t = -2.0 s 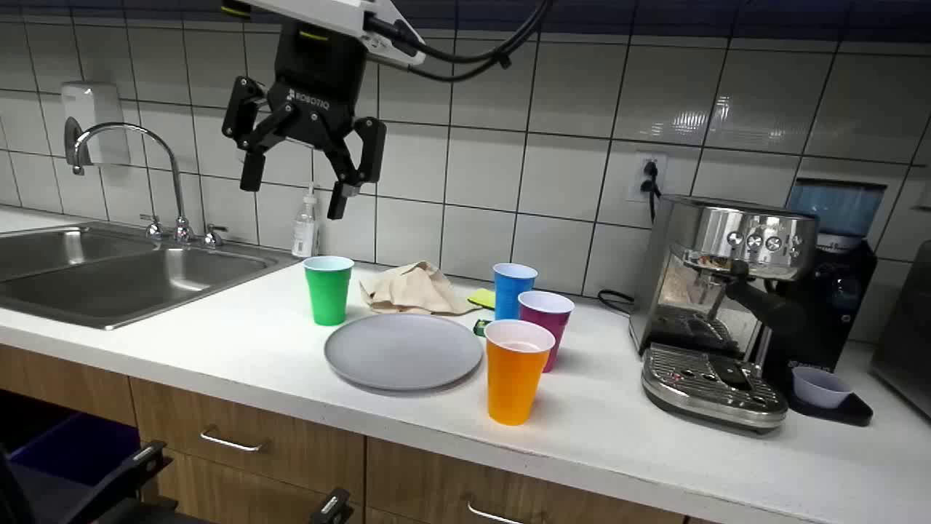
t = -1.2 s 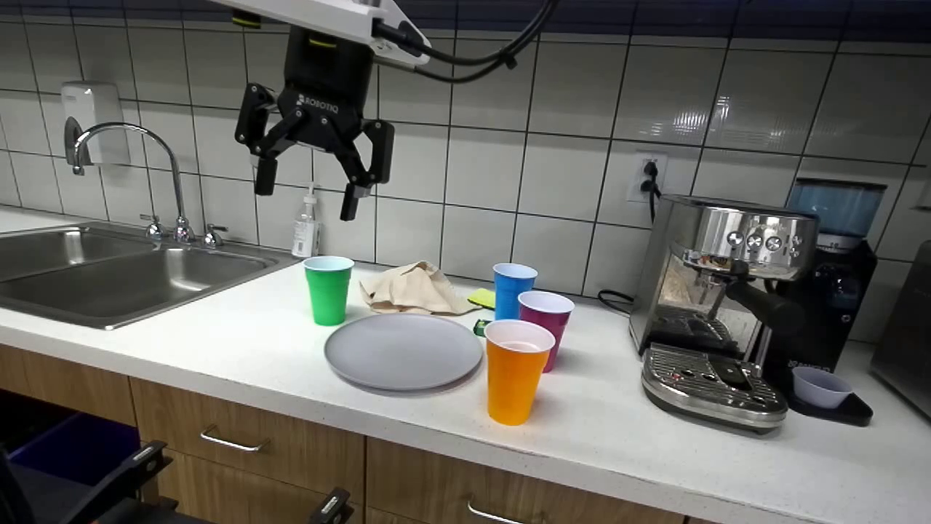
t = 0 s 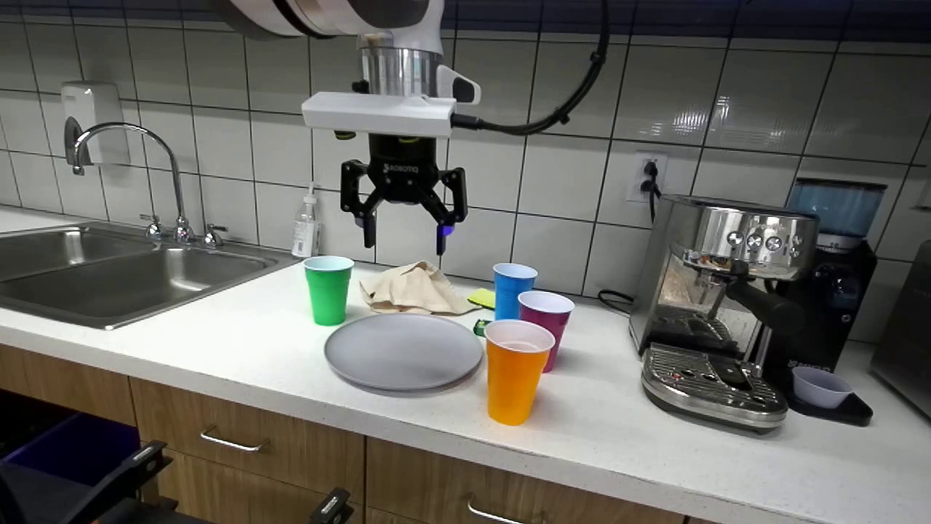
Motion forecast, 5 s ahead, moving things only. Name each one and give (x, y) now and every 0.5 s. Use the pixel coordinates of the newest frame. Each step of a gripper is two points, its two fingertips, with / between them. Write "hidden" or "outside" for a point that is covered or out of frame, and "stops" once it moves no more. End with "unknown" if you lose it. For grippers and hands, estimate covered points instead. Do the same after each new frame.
gripper: (438, 252)/(372, 247) (467, 259)/(406, 257) (486, 258)/(431, 255) (497, 258)/(446, 256) (504, 259)/(457, 257) (509, 260)/(465, 258) (512, 264)/(471, 262) (513, 269)/(473, 267) (513, 274)/(476, 271) (512, 280)/(476, 276) (503, 286)/(489, 284)

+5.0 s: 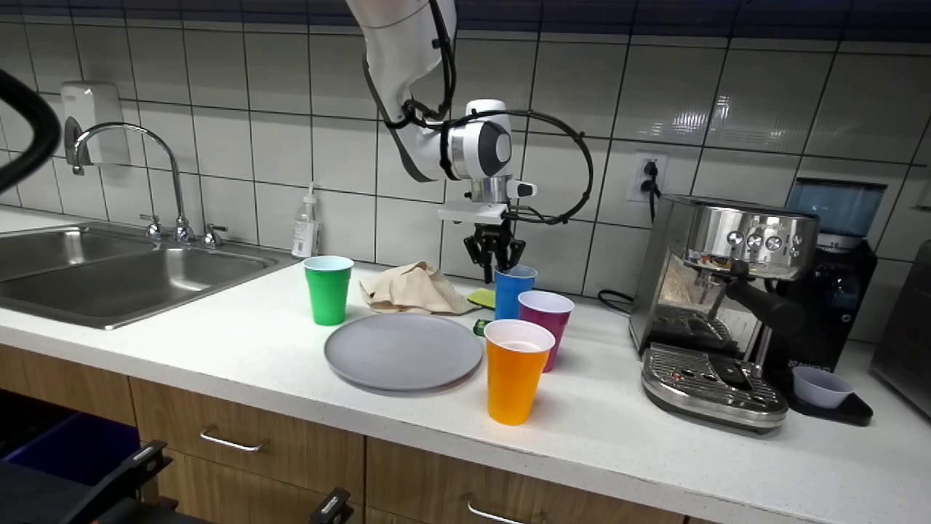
blue plastic cup: (512, 294) (513, 291) (506, 281) (490, 272) (475, 269) (461, 267) (451, 259) (447, 245) (456, 243) (474, 250) (497, 259)
gripper: (503, 286)/(489, 284) (501, 281)/(500, 281) (496, 268)/(495, 268) (478, 260)/(478, 259) (466, 259)/(465, 258) (447, 253)/(447, 253) (435, 244)/(434, 244) (428, 229)/(427, 229) (434, 225)/(433, 225) (452, 231)/(450, 231) (473, 240)/(471, 240)

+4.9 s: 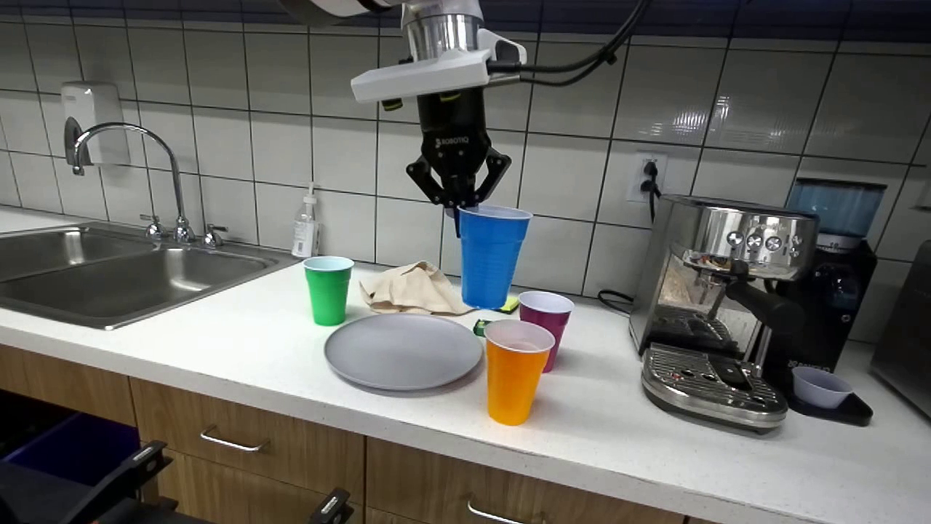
blue plastic cup: (490, 256) (511, 267) (518, 279) (521, 287) (526, 295) (526, 306) (518, 319) (513, 328) (516, 332) (519, 337) (517, 348)
gripper: (466, 237)/(465, 237) (488, 247)/(486, 247) (491, 259)/(490, 259) (494, 269)/(493, 269) (501, 273)/(500, 273) (504, 282)/(502, 282) (494, 295)/(492, 295) (489, 308)/(488, 308) (493, 312)/(491, 312) (498, 314)/(495, 314) (516, 313)/(478, 309)

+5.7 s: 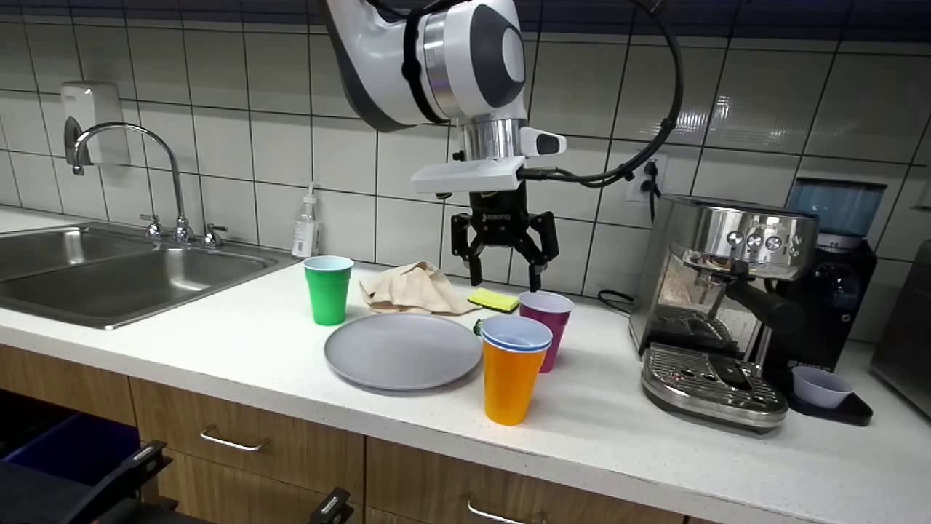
purple plastic cup: (541, 330) (541, 330) (541, 330) (541, 330) (541, 329) (541, 327) (539, 301) (537, 269) (533, 247) (526, 246) (519, 252)
gripper: (534, 291)/(478, 287) (536, 290)/(485, 286) (537, 297)/(489, 292) (536, 313)/(495, 307) (526, 319)/(512, 317) (523, 314)/(521, 314) (521, 288)/(519, 288) (521, 256)/(519, 255) (515, 232)/(512, 232) (504, 226)/(502, 226) (499, 235)/(496, 235)

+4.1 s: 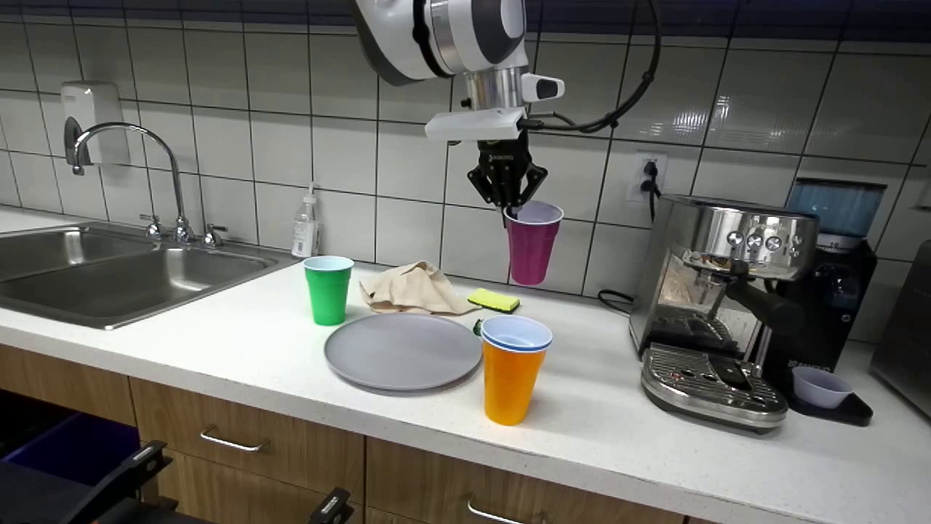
purple plastic cup: (531, 242) (524, 248) (520, 255) (522, 262) (522, 263) (521, 274) (519, 283) (518, 289) (517, 325) (516, 360) (515, 360)
gripper: (512, 228)/(510, 228) (502, 227)/(500, 227) (499, 239)/(496, 239) (500, 246)/(498, 245) (498, 244)/(495, 244) (496, 255)/(494, 255) (496, 263)/(493, 263) (495, 266)/(492, 266) (499, 269)/(487, 268) (518, 265)/(469, 261) (502, 253)/(443, 249)

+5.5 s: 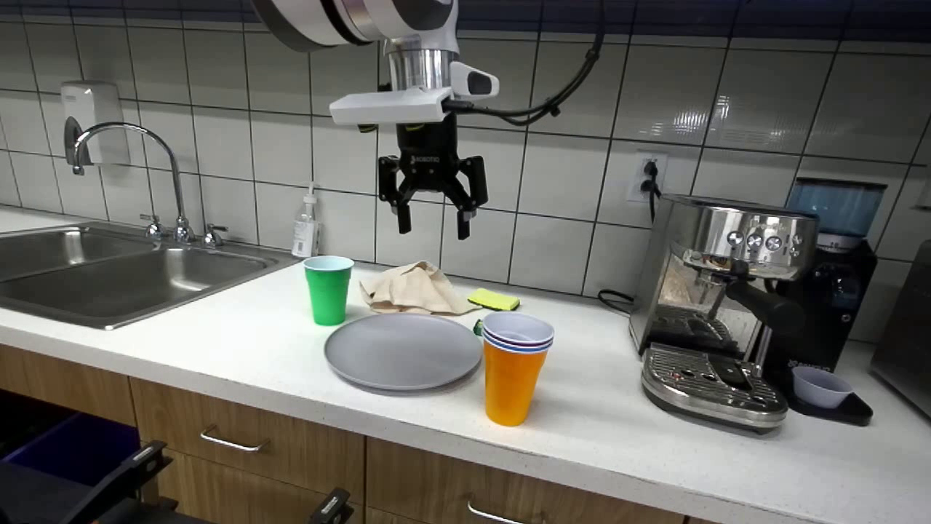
gripper: (464, 238)/(408, 234) (428, 225)/(375, 221) (402, 223)/(352, 219) (388, 228)/(340, 225) (380, 232)/(334, 229) (370, 237)/(323, 235) (367, 250)/(321, 248) (368, 259)/(324, 257) (371, 268)/(328, 265) (371, 278)/(335, 275) (360, 282)/(348, 281)

